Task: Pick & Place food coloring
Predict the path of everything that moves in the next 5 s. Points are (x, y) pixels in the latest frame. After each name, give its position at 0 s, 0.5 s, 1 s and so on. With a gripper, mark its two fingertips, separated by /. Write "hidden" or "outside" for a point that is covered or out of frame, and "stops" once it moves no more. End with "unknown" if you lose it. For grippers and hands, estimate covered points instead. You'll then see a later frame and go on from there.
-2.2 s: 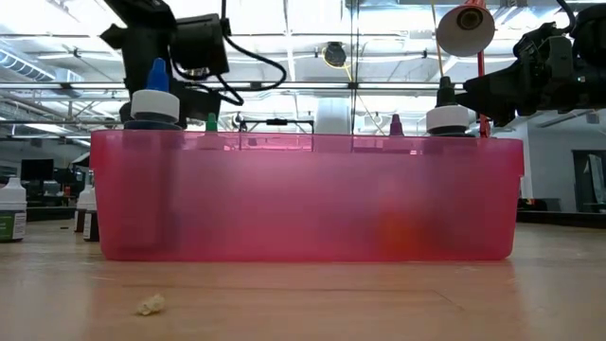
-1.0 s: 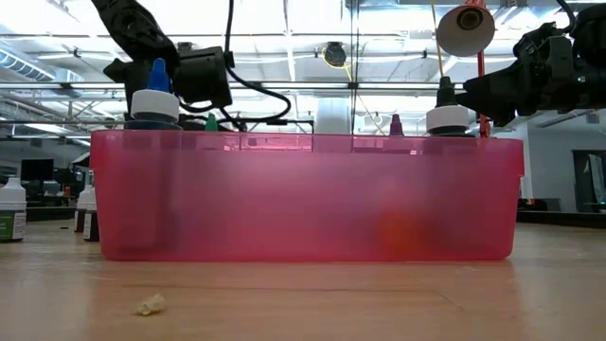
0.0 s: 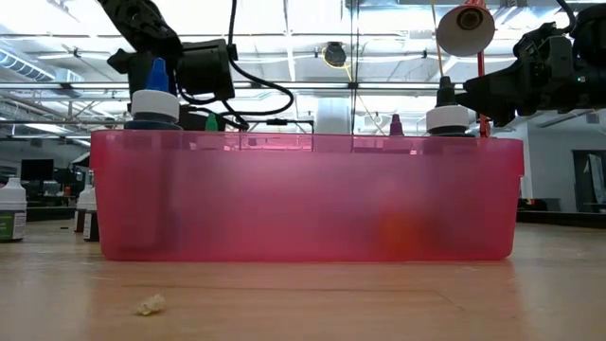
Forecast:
small dark white-topped bottle: (85, 207) (85, 207) (85, 207) (85, 207) (85, 207) (85, 207) (85, 207) (85, 207) (85, 207) (158, 162) (230, 117)
robot's left gripper: (180, 218)/(172, 219) (178, 218)/(173, 219) (175, 208)/(174, 208) (199, 177)/(198, 177) (117, 180)/(115, 180) (99, 190)/(84, 193) (93, 223)/(78, 228) (94, 225)/(82, 230) (91, 226)/(86, 228) (149, 140)/(146, 139) (246, 68)/(242, 65)

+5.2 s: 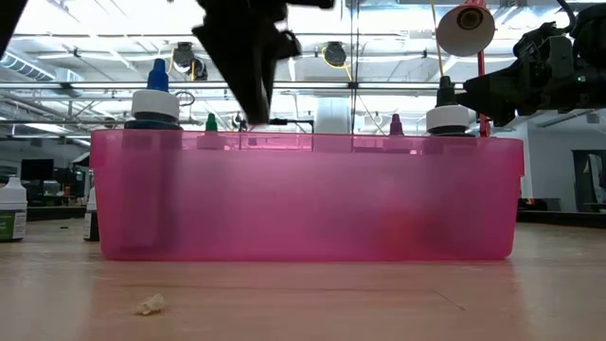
small dark white-topped bottle: (259, 99) (254, 185) (284, 204) (286, 212) (288, 220) stops
small dark white-topped bottle: (97, 213) (97, 213) (97, 213) (97, 213) (97, 213) (97, 213) (97, 213) (97, 213) (97, 213) (97, 213) (114, 154)
robot's left gripper: (262, 119)/(256, 117) (267, 207)/(261, 209) (292, 216)/(287, 217) (298, 214)/(285, 218) (266, 106)/(256, 99) (151, 121)/(142, 113) (134, 171)/(114, 165) (120, 224)/(92, 228) (117, 225)/(90, 229) (120, 224)/(98, 228) (111, 189)/(101, 189)

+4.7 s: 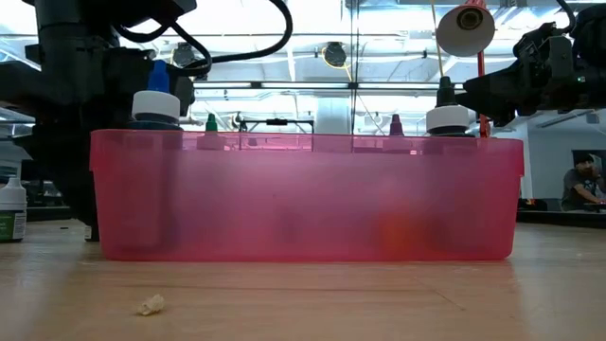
small dark white-topped bottle: (97, 213) (141, 115) (230, 61) (252, 157) (243, 184) (235, 211) (234, 218) stops
robot's left gripper: (115, 225)/(105, 226) (141, 119)/(133, 117) (246, 80)/(239, 79) (260, 168)/(251, 168) (255, 206)/(246, 207) (253, 219)/(237, 218) (271, 199)/(249, 197) (246, 78)/(231, 63) (111, 113)/(95, 100) (51, 173)/(17, 166) (42, 210)/outside

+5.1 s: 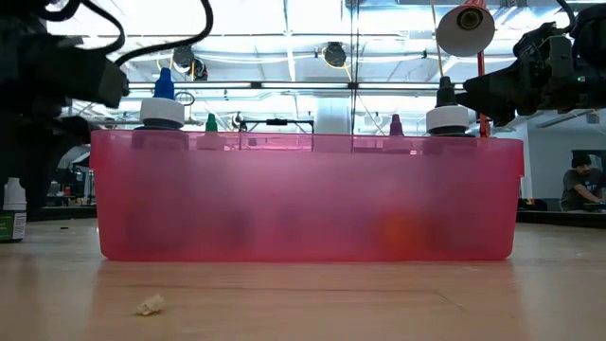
small green-labelled bottle: (11, 211) (11, 211) (11, 211) (15, 210) (131, 63) (224, 119) (274, 174) (267, 208) (271, 212) hidden hidden
robot's left gripper: (34, 221)/outside (30, 233)/outside (25, 233)/outside (22, 233)/(2, 237) (143, 95)/(134, 93) (289, 77)/(283, 77) (277, 186)/(268, 188) (272, 220)/(263, 221) (289, 220)/(267, 221) (299, 131)/(285, 129) (174, 64)/(156, 47)

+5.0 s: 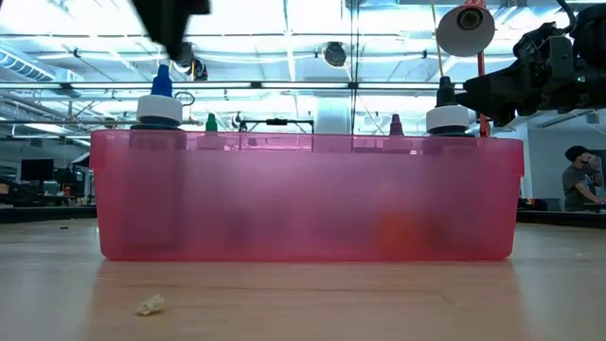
small red food coloring bottle: hidden hidden hidden hidden hidden hidden hidden hidden (126, 38) (213, 111) (222, 184)
robot's left gripper: (174, 64)/(156, 47) outside outside outside outside outside outside outside (142, 32)/(138, 27) (232, 110)/(227, 109) (242, 164)/(237, 164)

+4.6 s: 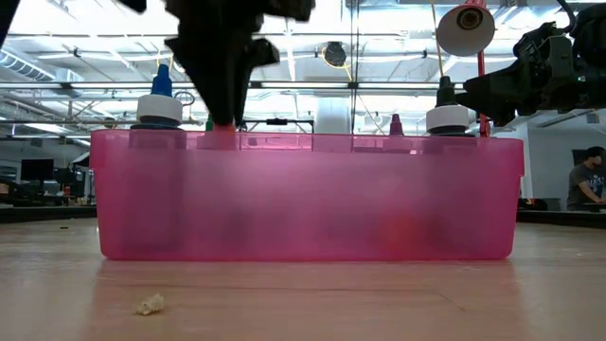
small dark white-topped bottle: (235, 219) (235, 219) (235, 219) (243, 224) (255, 228) stops
small red food coloring bottle: (224, 133) (222, 197) (222, 215) hidden hidden hidden hidden hidden hidden hidden hidden
large blue-capped bottle: (157, 161) (157, 161) (150, 161) (137, 203) (131, 230) stops
large black-capped bottle: (449, 165) (449, 165) (449, 165) (458, 165) (465, 165) stops
robot's left gripper: (233, 127)/(228, 126) (241, 175)/(235, 176) (235, 209)/(229, 209) (249, 200)/(228, 199) (279, 110)/(267, 99) outside (181, 20)/outside (149, 48)/(126, 25) (138, 86)/(119, 68) (139, 97)/(123, 81) (139, 97)/(122, 80)
robot's right gripper: (462, 92)/(455, 101) (462, 92)/(455, 101) (462, 91)/(455, 101) (462, 91)/(455, 101) (462, 92)/(455, 101) (462, 91)/(455, 101) (458, 88)/(455, 89) (457, 86)/(455, 80) (509, 6)/(481, 35) (492, 2)/(470, 33) outside

